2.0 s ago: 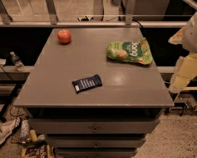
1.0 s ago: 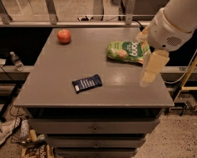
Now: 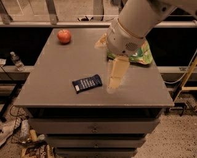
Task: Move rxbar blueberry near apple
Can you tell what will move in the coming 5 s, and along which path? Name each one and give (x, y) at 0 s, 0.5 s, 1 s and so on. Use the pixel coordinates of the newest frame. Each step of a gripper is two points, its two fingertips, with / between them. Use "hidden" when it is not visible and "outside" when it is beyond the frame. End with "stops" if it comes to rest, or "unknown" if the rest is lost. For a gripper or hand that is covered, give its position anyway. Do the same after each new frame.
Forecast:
dark blue rxbar blueberry: (87, 84) (87, 84) (87, 84) (87, 84) (87, 84) (87, 83) (87, 83) (91, 77) (90, 70) (89, 62) (86, 51)
robot gripper with yellow taped fingers: (110, 92)/(96, 47) (104, 91)/(90, 53) (96, 92)/(83, 60) (90, 94)/(79, 65) (88, 95)/(79, 69) (85, 94)/(80, 73) (83, 89)/(80, 77) (86, 83)/(83, 72) (86, 76)/(82, 64) (85, 69)/(82, 57) (81, 57)/(79, 46)

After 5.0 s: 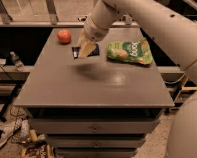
dark blue rxbar blueberry: (86, 51) (85, 46) (84, 45) (82, 46) (81, 46) (80, 46) stops
robot gripper with yellow taped fingers: (81, 57)/(79, 46) (79, 51)/(78, 41) (78, 49)/(78, 40) (75, 49)/(76, 40) (74, 49)/(75, 40) (73, 48)/(75, 40) stops

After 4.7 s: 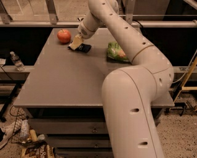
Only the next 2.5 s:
robot gripper with yellow taped fingers: (72, 49)/(75, 41) (72, 49)/(75, 42) (72, 50)/(76, 40) (73, 51)/(79, 38) (74, 52)/(83, 35) (87, 48)/(96, 32)

